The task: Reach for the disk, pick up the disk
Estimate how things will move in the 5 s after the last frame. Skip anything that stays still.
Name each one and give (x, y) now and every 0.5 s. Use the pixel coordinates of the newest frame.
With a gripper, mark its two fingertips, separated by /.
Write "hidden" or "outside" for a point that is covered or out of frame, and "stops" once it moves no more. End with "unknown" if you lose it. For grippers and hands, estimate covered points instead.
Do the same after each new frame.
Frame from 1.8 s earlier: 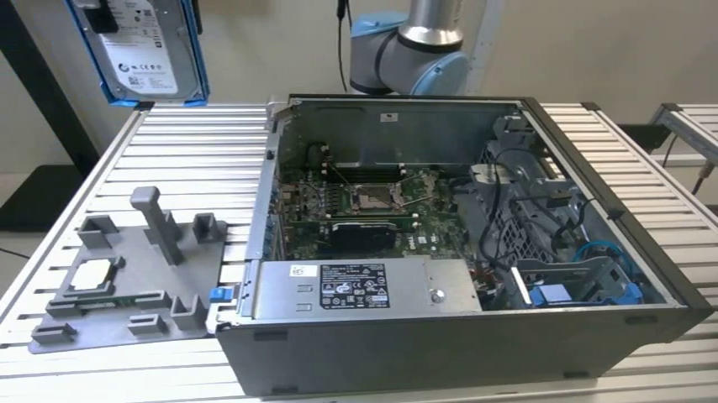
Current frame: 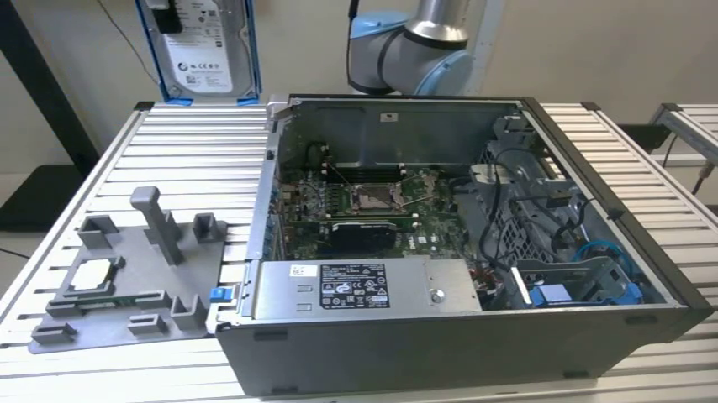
hard disk in blue caddy: (197, 26) (201, 26) (205, 26) (209, 26) (213, 26) (227, 26) (242, 26) (260, 26) (281, 26) (302, 26) (323, 26)
gripper: (177, 28)/(177, 28) (185, 28)/(185, 28) (188, 28)/(188, 28) (191, 28)/(191, 28) (194, 28)/(194, 28) (198, 28)/(198, 28) (218, 28)/(218, 28) (240, 29)/(240, 29) (261, 29)/(261, 29) (283, 29)/(283, 29) (304, 29)/(304, 29)

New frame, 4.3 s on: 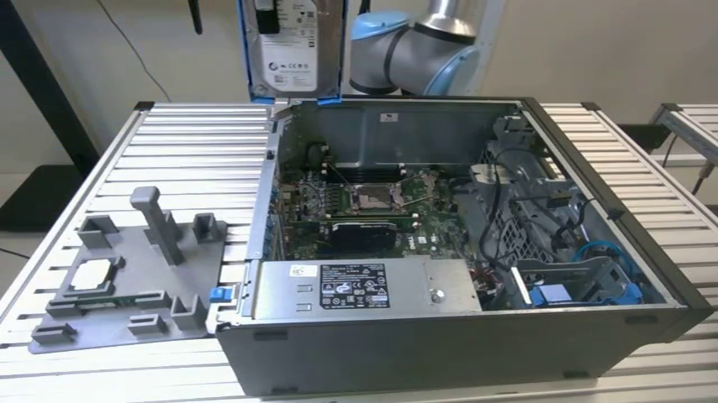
hard disk in blue caddy: (294, 26) (314, 26) (335, 26) (355, 27) (376, 27) (396, 27) (417, 27) (438, 27) (457, 27) (476, 28) (495, 28)
gripper: (274, 29)/(274, 29) (295, 29)/(295, 29) (316, 29)/(316, 29) (337, 30)/(337, 30) (357, 30)/(357, 30) (377, 30)/(377, 30) (397, 31)/(397, 31) (417, 31)/(417, 31) (437, 31)/(437, 31) (456, 31)/(456, 31) (475, 32)/(475, 32)

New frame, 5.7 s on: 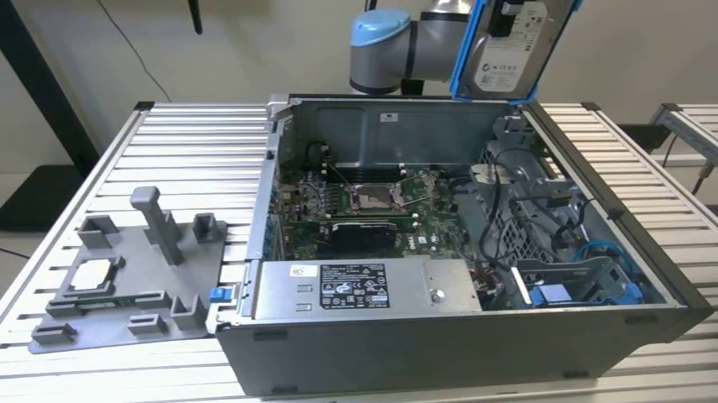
hard disk in blue caddy: (518, 29) (528, 30) (537, 31) (543, 33) (549, 37) (556, 43) (560, 45) (564, 49) (569, 53) (580, 63) (592, 75)
gripper: (502, 32)/(502, 32) (508, 32)/(508, 32) (517, 36)/(517, 36) (520, 38)/(520, 38) (527, 42)/(527, 42) (535, 49)/(535, 49) (536, 51)/(536, 51) (537, 51)/(537, 51) (544, 58)/(544, 58) (555, 67)/(555, 67) (566, 79)/(566, 79)

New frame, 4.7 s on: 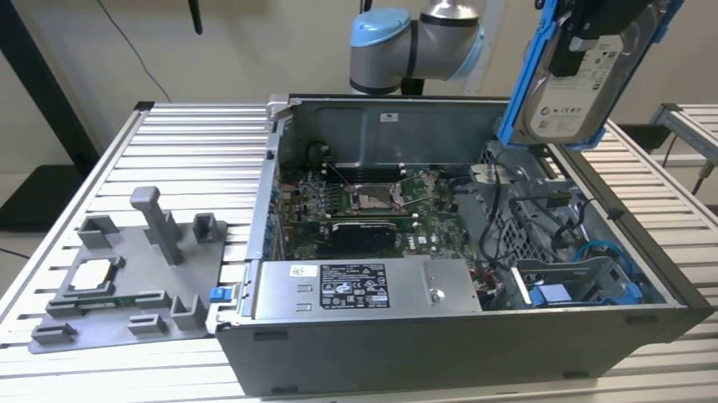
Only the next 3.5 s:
hard disk in blue caddy: (585, 67) (598, 80) (611, 93) (626, 114) (639, 139) (651, 166) (650, 182) (646, 194)
gripper: (559, 72)/(559, 72) (571, 83)/(571, 83) (584, 97)/(584, 97) (596, 115)/(596, 115) (607, 139)/(607, 139) (620, 172)/(620, 172) (620, 190)/(620, 190) (613, 199)/(613, 199)

